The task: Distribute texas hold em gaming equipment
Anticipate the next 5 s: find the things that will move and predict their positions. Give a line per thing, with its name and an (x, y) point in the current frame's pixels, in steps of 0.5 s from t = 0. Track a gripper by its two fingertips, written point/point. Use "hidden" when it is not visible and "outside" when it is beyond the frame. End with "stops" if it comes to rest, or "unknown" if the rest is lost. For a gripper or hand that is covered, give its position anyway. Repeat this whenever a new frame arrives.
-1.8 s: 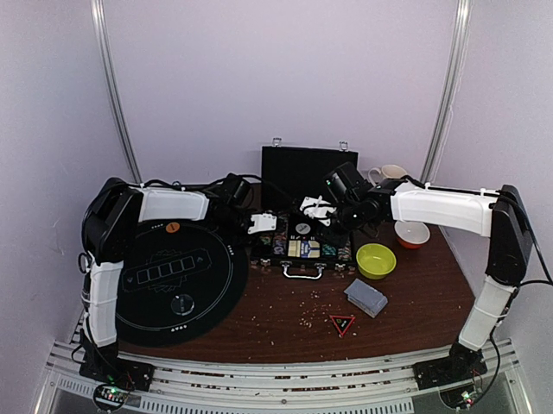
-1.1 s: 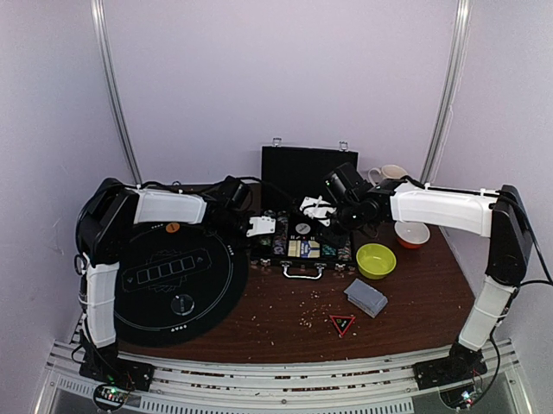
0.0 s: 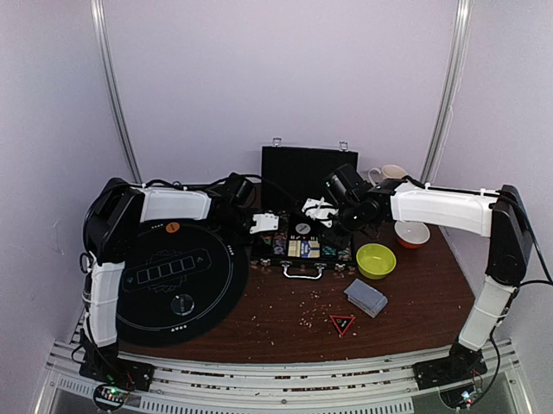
small stack of poker chips: (265, 241) (265, 241) (265, 241) (265, 241) (265, 241) (265, 241) (265, 241) (265, 241) (266, 240) (263, 226) (216, 206)
left gripper: (264, 246)/(265, 235) (264, 246)/(266, 236) (264, 246)/(266, 236) (264, 246)/(266, 237) (264, 247)/(265, 238) (264, 248)/(265, 238) (264, 247)/(265, 238) (264, 247)/(266, 238) (266, 245)/(268, 237) (264, 231)/(265, 223) (218, 212)/(218, 202)

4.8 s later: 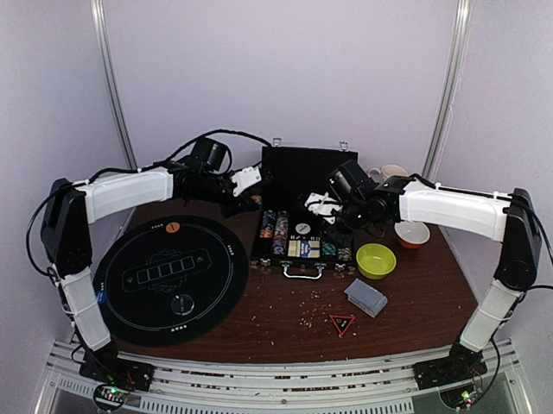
small stack of poker chips: (257, 200) (161, 215) (110, 232) (104, 252) (105, 261) (105, 262) (107, 261) (111, 260) (110, 266) (110, 273) (108, 275)
left gripper: (258, 206)/(258, 197) (164, 220)/(163, 210) (113, 235)/(109, 229) (107, 254)/(101, 250) (108, 263)/(104, 258) (108, 264)/(104, 259) (109, 264)/(105, 259) (113, 263)/(110, 256) (111, 270)/(110, 261) (111, 277)/(111, 267) (109, 280)/(109, 270)
right gripper: (327, 243)/(326, 234) (323, 236)/(320, 226) (323, 235)/(320, 225) (327, 236)/(323, 227) (328, 236)/(325, 227) (328, 236)/(325, 226) (319, 234)/(315, 224) (295, 230)/(291, 220) (299, 233)/(294, 223) (301, 237)/(296, 226) (301, 239)/(296, 229)

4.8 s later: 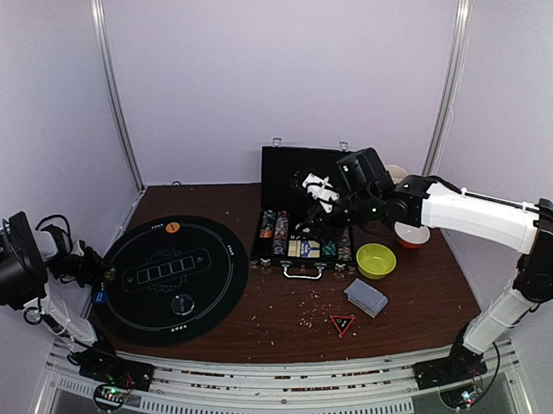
small stack of poker chips: (110, 274) (107, 276) (107, 276) (103, 269) (94, 254) (110, 272) (111, 273) (112, 273) (113, 263) (135, 242) (200, 250)
left gripper: (111, 279)/(111, 269) (108, 281)/(108, 271) (108, 281)/(108, 271) (104, 274)/(103, 264) (95, 257)/(94, 249) (111, 275)/(110, 266) (112, 276)/(111, 267) (113, 276)/(112, 267) (115, 267)/(114, 258) (136, 247)/(137, 238) (200, 256)/(203, 245)
right gripper: (301, 238)/(296, 228) (301, 240)/(296, 230) (301, 241)/(296, 231) (300, 240)/(296, 230) (299, 238)/(295, 228) (298, 240)/(294, 229) (298, 240)/(294, 229) (298, 240)/(294, 229) (297, 239)/(293, 229) (295, 237)/(290, 227) (269, 268)/(265, 257)

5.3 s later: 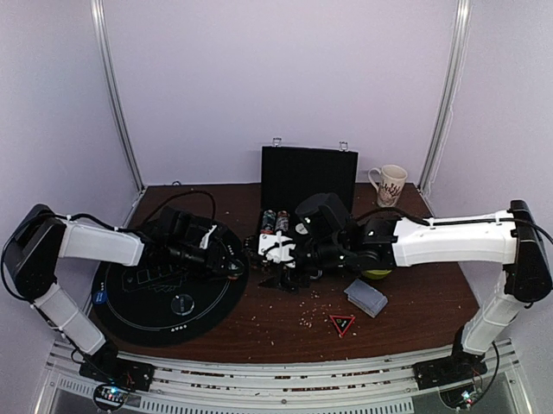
small stack of poker chips: (234, 271) (233, 260) (235, 258) (236, 260) (236, 261) (238, 261) (239, 263) (242, 266) (245, 269) (247, 271) (250, 274)
left gripper: (233, 277)/(238, 266) (234, 265)/(237, 255) (236, 264)/(239, 253) (237, 265)/(239, 254) (237, 266)/(240, 255) (238, 267)/(241, 256) (239, 269)/(242, 258) (241, 272)/(244, 261) (243, 275)/(247, 264) (244, 277)/(248, 265) (240, 275)/(244, 260)
right gripper: (263, 286)/(260, 277) (245, 295)/(240, 287) (252, 278)/(248, 269) (254, 274)/(249, 263) (251, 274)/(248, 264) (250, 273)/(247, 262) (248, 273)/(247, 262) (247, 275)/(246, 263) (247, 277)/(247, 265) (248, 278)/(248, 267) (250, 280)/(250, 269)

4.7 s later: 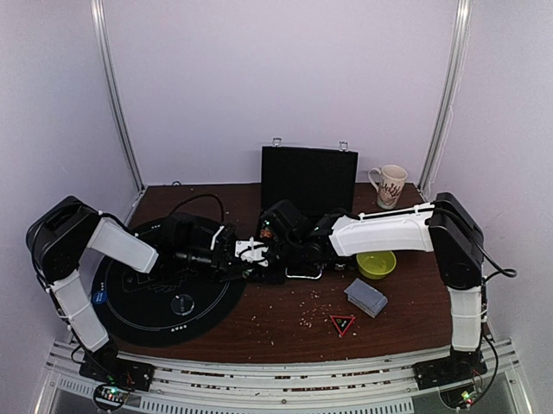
small stack of poker chips: (247, 272) (251, 274) (253, 282) (246, 294) (229, 294) (219, 292) (216, 295) stops
left gripper: (244, 278)/(248, 265) (238, 275)/(243, 258) (226, 267)/(232, 251) (204, 256)/(210, 244) (181, 252)/(190, 243) (169, 249)/(180, 241) (169, 249)/(180, 241) (169, 249)/(180, 241) (168, 247)/(178, 239) (167, 245)/(176, 236) (166, 242)/(175, 234)
right gripper: (248, 279)/(248, 267) (251, 281)/(251, 270) (253, 289)/(252, 278) (247, 301)/(245, 289) (230, 301)/(228, 289) (221, 299)/(218, 287) (218, 301)/(215, 290) stops

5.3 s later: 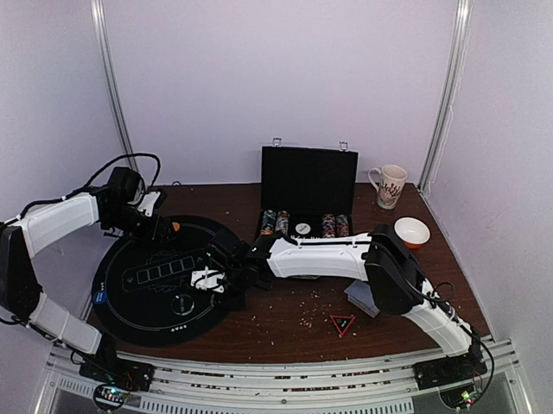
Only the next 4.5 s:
left gripper: (165, 241)/(175, 232) (165, 241)/(175, 232) (165, 241)/(175, 232) (186, 256)/(200, 250) (209, 279)/(227, 276) (209, 291)/(228, 287) (210, 301)/(228, 298) stops
right gripper: (216, 305)/(214, 292) (216, 311)/(214, 293) (213, 314)/(213, 293) (250, 275)/(246, 259) (297, 243)/(290, 230) (310, 258)/(302, 245) (322, 270)/(313, 258) stops

